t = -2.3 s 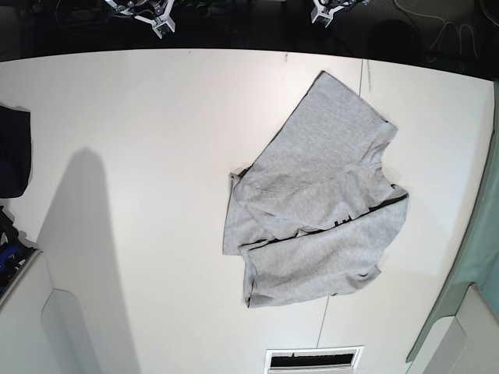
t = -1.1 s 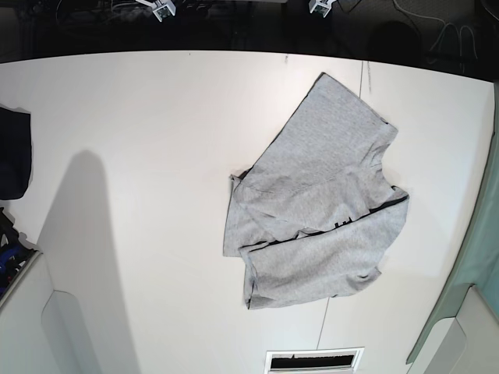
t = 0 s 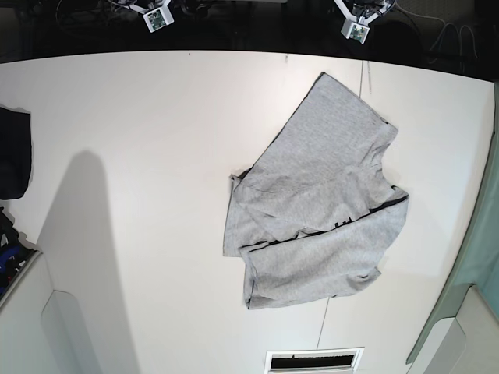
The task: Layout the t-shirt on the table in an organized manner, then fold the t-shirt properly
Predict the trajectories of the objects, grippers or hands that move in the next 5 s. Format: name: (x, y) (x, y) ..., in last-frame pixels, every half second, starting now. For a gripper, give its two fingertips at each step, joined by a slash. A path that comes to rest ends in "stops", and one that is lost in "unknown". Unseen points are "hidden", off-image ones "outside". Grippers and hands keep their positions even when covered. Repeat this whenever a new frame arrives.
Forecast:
grey t-shirt: (318, 201) (318, 201) (318, 201) (319, 202) (316, 196) (311, 185) (306, 174) (308, 171) (314, 173) (320, 175) (313, 235)
robot's left gripper: (331, 23)/(317, 19) (373, 67)/(358, 64) (377, 148)/(356, 143) (385, 175)/(366, 175) (382, 172)/(368, 172) (367, 166)/(365, 166) (350, 149)/(348, 148) (353, 147)/(351, 146) (353, 147)/(351, 147) (393, 169)/(391, 168) (478, 290)/(476, 290)
robot's right gripper: (194, 11)/(180, 17) (189, 45)/(175, 53) (191, 180)/(175, 188) (239, 271)/(216, 276) (252, 260)/(240, 264) (254, 219)/(253, 220) (267, 147)/(266, 147) (256, 194)/(233, 203) (262, 211)/(250, 215) (269, 274)/(267, 275) (161, 335)/(159, 336)

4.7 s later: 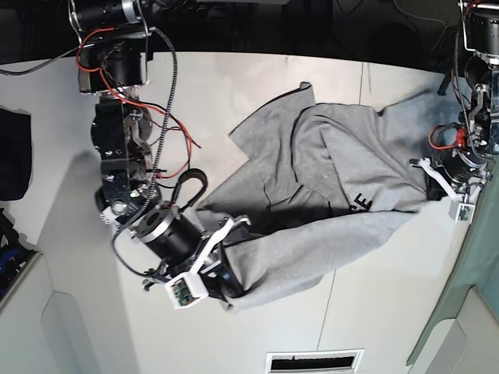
grey t-shirt: (320, 191) (308, 232) (291, 223) (287, 173) (283, 152) (284, 144) (284, 146) (280, 154) (238, 208) (238, 183) (240, 179)
robot's left gripper: (423, 200)/(421, 200) (494, 327)/(492, 327) (474, 291)/(471, 290) (420, 174)/(418, 172) (407, 130)/(395, 120) (447, 201)/(431, 193) (420, 189)/(407, 187) (404, 196)/(404, 196) (440, 294)/(439, 294) (395, 193)/(394, 192) (426, 227)/(417, 224)
robot's right gripper: (242, 302)/(240, 303) (126, 342)/(124, 343) (113, 275)/(111, 276) (71, 177)/(70, 177) (91, 129)/(75, 127) (72, 203)/(54, 200) (142, 187)/(125, 186) (149, 182)/(148, 182) (110, 296)/(109, 296) (117, 177)/(116, 177) (121, 178)/(102, 177)

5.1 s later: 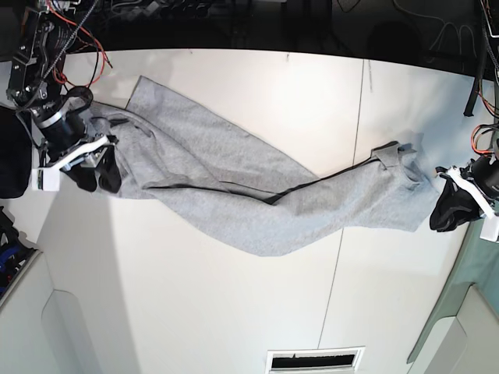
grey t-shirt: (241, 178) (241, 179) (239, 177) (234, 151) (230, 132) (229, 132) (229, 133) (249, 139) (259, 133) (264, 127) (264, 127)
robot's left gripper: (435, 234)/(427, 231) (381, 207)/(361, 202) (380, 212)/(378, 212) (357, 155)/(356, 154) (366, 157)/(353, 145) (345, 160)/(332, 152) (371, 178)/(358, 173) (381, 198)/(368, 195) (385, 200)/(372, 197) (373, 195)/(360, 187) (347, 169)/(330, 159)
robot's right gripper: (116, 198)/(97, 196) (196, 229)/(176, 231) (197, 229)/(196, 229) (181, 160)/(180, 161) (186, 137)/(165, 146) (223, 220)/(202, 225) (263, 199)/(261, 200) (264, 142)/(262, 143) (270, 105)/(264, 108) (196, 156)/(177, 163) (123, 148)/(106, 149)

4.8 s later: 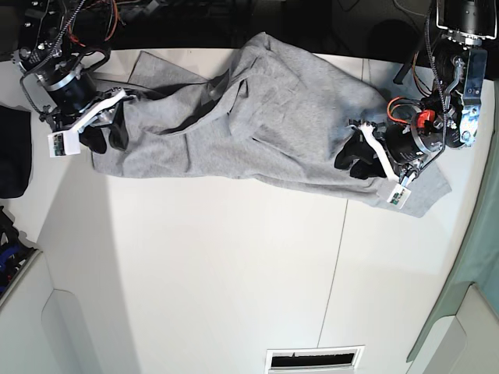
grey t-shirt: (264, 127) (264, 127) (262, 126) (263, 127) (265, 129) (266, 131) (264, 132) (259, 135) (255, 138) stops
robot's left gripper: (349, 180)/(332, 170) (336, 171)/(319, 159) (319, 154)/(314, 149) (321, 156)/(319, 154) (338, 174)/(335, 172) (338, 175)/(336, 174) (344, 185)/(342, 183) (361, 194)/(359, 192) (367, 192)/(365, 190) (373, 184)/(362, 176) (367, 189)/(357, 183)
robot's right gripper: (129, 158)/(111, 160) (119, 138)/(96, 140) (116, 133)/(93, 134) (139, 132)/(118, 134) (131, 137)/(109, 139) (100, 133)/(82, 129) (83, 138)/(81, 138) (43, 136)/(42, 135) (66, 159)/(59, 156) (68, 135)/(53, 126) (69, 122)/(53, 113)

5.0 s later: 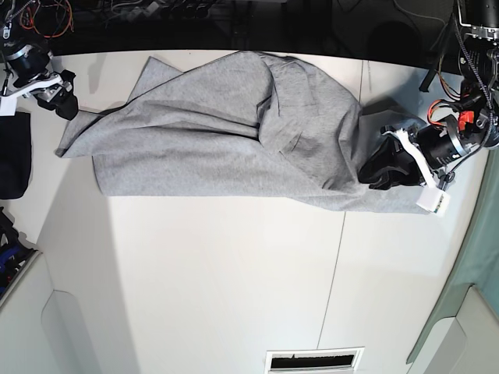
grey t-shirt: (253, 139) (253, 139) (253, 139) (252, 139) (252, 139) (252, 139) (252, 138) (237, 139) (224, 140) (235, 152) (243, 186)
robot's left gripper: (367, 189)/(357, 183) (359, 189)/(343, 181) (347, 181)/(331, 171) (325, 167)/(310, 152) (317, 163)/(316, 161) (317, 163)/(316, 162) (318, 163)/(316, 161) (333, 179)/(332, 178) (391, 189)/(390, 188) (444, 222)/(442, 221) outside
robot's right gripper: (69, 122)/(53, 113) (72, 122)/(56, 113) (72, 122)/(56, 113) (72, 122)/(56, 113) (84, 122)/(69, 114) (108, 125)/(94, 115) (109, 146)/(101, 141) (86, 137)/(85, 137) (31, 130)/(30, 130) (30, 133)/(30, 133) outside

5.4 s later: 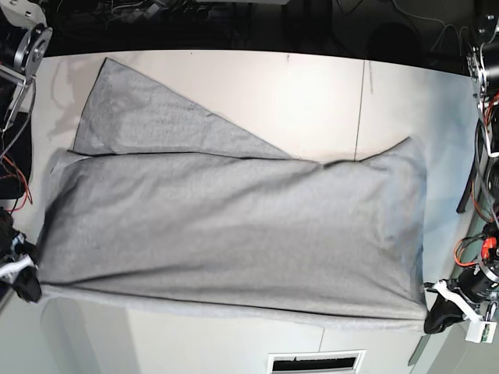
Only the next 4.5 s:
grey t-shirt: (226, 214) (217, 209) (214, 207) (214, 206) (214, 207) (239, 202) stops
robot's left gripper: (426, 333)/(424, 333) (414, 292)/(395, 289) (441, 215)/(426, 214) (428, 184)/(410, 185) (396, 178)/(394, 178) (468, 226)/(466, 226) (441, 199)/(439, 199) (433, 235)/(428, 235) (413, 231)/(394, 228) (443, 190)/(426, 192)
robot's right gripper: (32, 297)/(31, 297) (65, 258)/(46, 250) (82, 166)/(62, 161) (101, 114)/(81, 110) (140, 116)/(119, 113) (125, 133)/(124, 133) (100, 139)/(99, 139) stops

